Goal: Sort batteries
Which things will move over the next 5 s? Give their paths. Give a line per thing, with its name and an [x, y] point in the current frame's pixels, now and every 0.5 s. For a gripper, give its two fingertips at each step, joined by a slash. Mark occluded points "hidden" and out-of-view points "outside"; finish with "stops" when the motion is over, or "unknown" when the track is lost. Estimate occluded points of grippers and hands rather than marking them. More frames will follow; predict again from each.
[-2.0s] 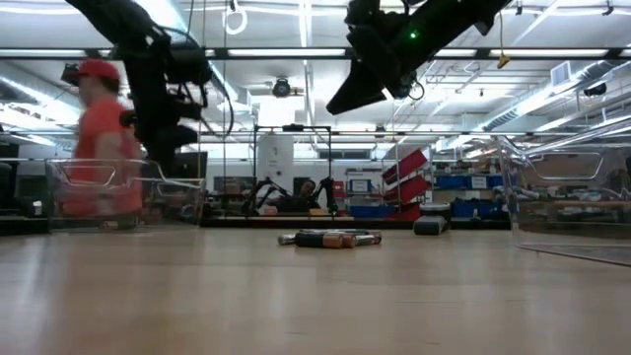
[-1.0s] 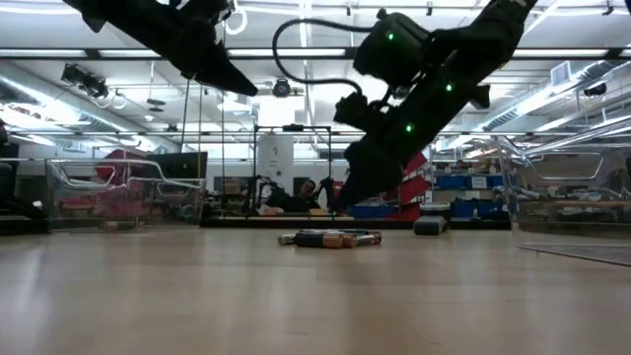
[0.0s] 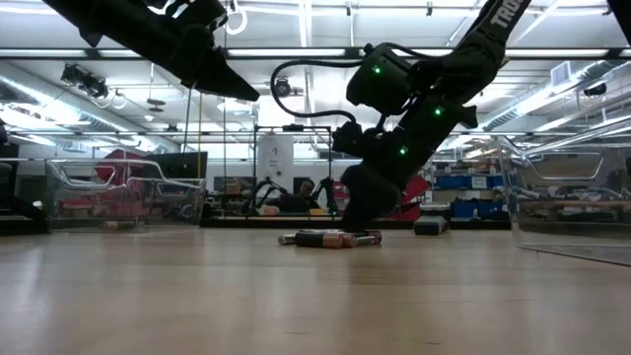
black and copper battery: [339, 233] [339, 233] [339, 233] [325, 210] [304, 162] [297, 143] [295, 140] [292, 134] [290, 131] [286, 132] [256, 138]
robot's left gripper: [257, 97]/[257, 96] [257, 97]/[257, 96] [257, 97]/[257, 96] [259, 96]/[258, 94] [279, 137]/[279, 137] [283, 138]/[283, 137] [279, 145]/[278, 145] [290, 127]/[290, 126] [290, 127]/[290, 126] [290, 126]/[290, 126] [242, 107]/[242, 107]
robot's right gripper: [339, 233]/[343, 230] [340, 240]/[344, 237] [341, 239]/[342, 239] [333, 212]/[333, 212] [301, 146]/[301, 146] [303, 143]/[303, 143] [304, 143]/[305, 143] [297, 131]/[297, 131] [295, 128]/[296, 128] [294, 125]/[294, 125] [302, 115]/[304, 114]

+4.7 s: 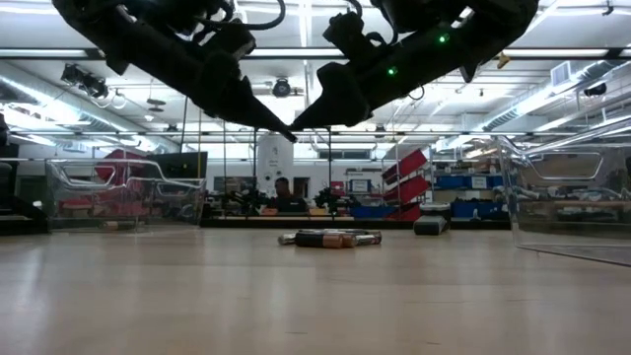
black and copper battery: [285, 132] [237, 142] [188, 153] [140, 163] [163, 174] [175, 193] [173, 215] [174, 221] stops
robot's left gripper: [281, 126]/[282, 126] [219, 90]/[219, 90] [166, 125]/[166, 125] [139, 160]/[140, 160] [166, 175]/[167, 175] [170, 187]/[171, 188] [171, 196]/[174, 198] [179, 182]/[184, 184] [235, 101]/[237, 100] [234, 93]/[233, 90] [245, 87]/[242, 84]
robot's right gripper: [296, 123]/[297, 122] [303, 116]/[305, 116] [302, 116]/[304, 116] [301, 115]/[304, 115] [303, 118]/[305, 118] [303, 118]/[305, 118] [303, 118]/[305, 118] [304, 122]/[307, 122] [338, 180]/[339, 179] [382, 213]/[382, 212] [365, 207]/[366, 206]

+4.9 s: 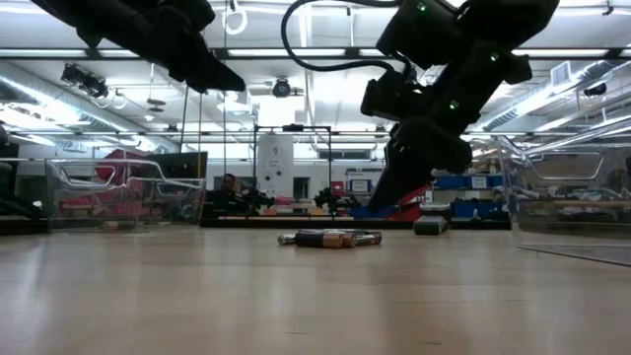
robot's left gripper: [245, 87]/[242, 83] [252, 72]/[250, 68] [256, 50]/[253, 43] [255, 55]/[252, 49] [254, 58]/[252, 52] [252, 65]/[250, 60] [251, 68]/[249, 62] [251, 68]/[248, 63] [250, 69]/[248, 64] stops
robot's right gripper: [370, 210]/[370, 208] [333, 177]/[334, 177] [306, 206]/[308, 205] [319, 225]/[322, 220] [323, 231]/[327, 226] [329, 236]/[331, 229] [318, 229]/[320, 223] [317, 227]/[319, 222] [322, 235]/[323, 231] [325, 240]/[327, 236] [320, 262]/[322, 257]

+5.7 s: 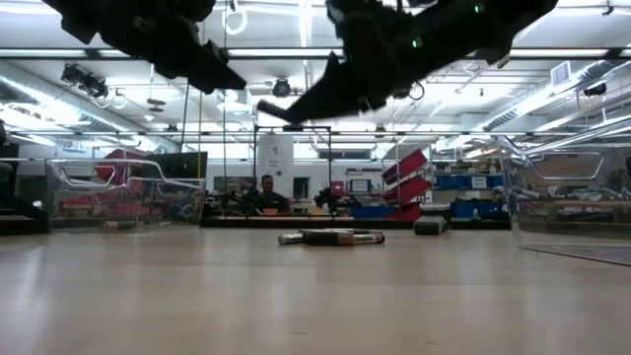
black and copper battery: [279, 112] [275, 88] [277, 91] [278, 92] [209, 117] [136, 128] [104, 147] [84, 166] [83, 168] [103, 215] [107, 225]
robot's left gripper: [245, 85]/[238, 81] [276, 89]/[269, 85] [278, 89]/[273, 86] [278, 90]/[276, 89] [205, 115]/[204, 114] [127, 119]/[127, 119] [101, 146]/[101, 146] [82, 161]/[82, 162] [81, 162]/[83, 163] [83, 159]/[86, 161] [184, 102]/[187, 101]
robot's right gripper: [286, 114]/[287, 114] [282, 94]/[283, 95] [283, 95]/[284, 95] [283, 94]/[286, 94] [307, 103]/[312, 102] [307, 105]/[313, 105] [305, 103]/[310, 103] [303, 103]/[309, 103] [303, 103]/[309, 104] [303, 103]/[309, 104] [321, 148]/[325, 149]

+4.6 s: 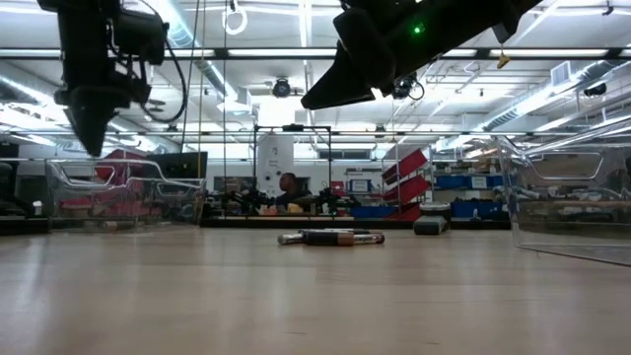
black and copper battery: [329, 239] [329, 239] [329, 239] [329, 239] [328, 239] [326, 240] [299, 185] [276, 128] [266, 100] [266, 93] [268, 94]
robot's left gripper: [93, 152]/[96, 154] [200, 89]/[202, 87] [227, 69]/[227, 67] [229, 69]/[229, 67] [227, 74]/[226, 72] [230, 79]/[229, 77] [240, 104]/[235, 100] [258, 110]/[250, 106] [251, 112]/[241, 107] [272, 89]/[264, 83] [269, 94]/[267, 93]
robot's right gripper: [305, 105]/[310, 106] [326, 157]/[328, 158] [344, 214]/[345, 210] [343, 217]/[344, 212] [337, 247]/[339, 241] [338, 249]/[338, 246] [313, 197]/[314, 196] [274, 113]/[275, 113] [273, 100]/[275, 100] stops

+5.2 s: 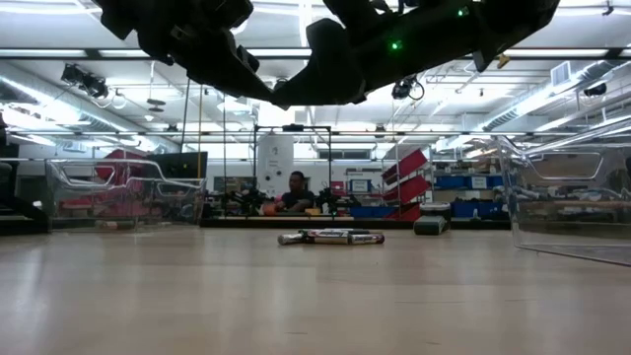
black and copper battery: [269, 96] [194, 105] [151, 146] [147, 180] [140, 206] [131, 220] stops
silver and black battery: [366, 239] [366, 239] [366, 239] [366, 239] [366, 239] [366, 239] [366, 239] [377, 241] [395, 245] [415, 249] [432, 252]
robot's left gripper: [269, 97]/[267, 96] [191, 104]/[190, 104] [149, 140]/[149, 140] [143, 184]/[143, 184] [142, 192]/[145, 194] [187, 140]/[191, 140] [227, 90]/[227, 87] [236, 104]/[234, 101] [243, 103]/[241, 100] [242, 108]/[240, 103] [249, 94]/[247, 88]
robot's right gripper: [274, 98]/[278, 98] [291, 105]/[297, 103] [291, 105]/[297, 104] [292, 108]/[298, 107] [294, 114]/[300, 112] [310, 179]/[313, 179] [344, 216]/[346, 214] [370, 234]/[370, 232] [369, 232]/[369, 232] [373, 217]/[373, 217] [369, 178]/[369, 178]

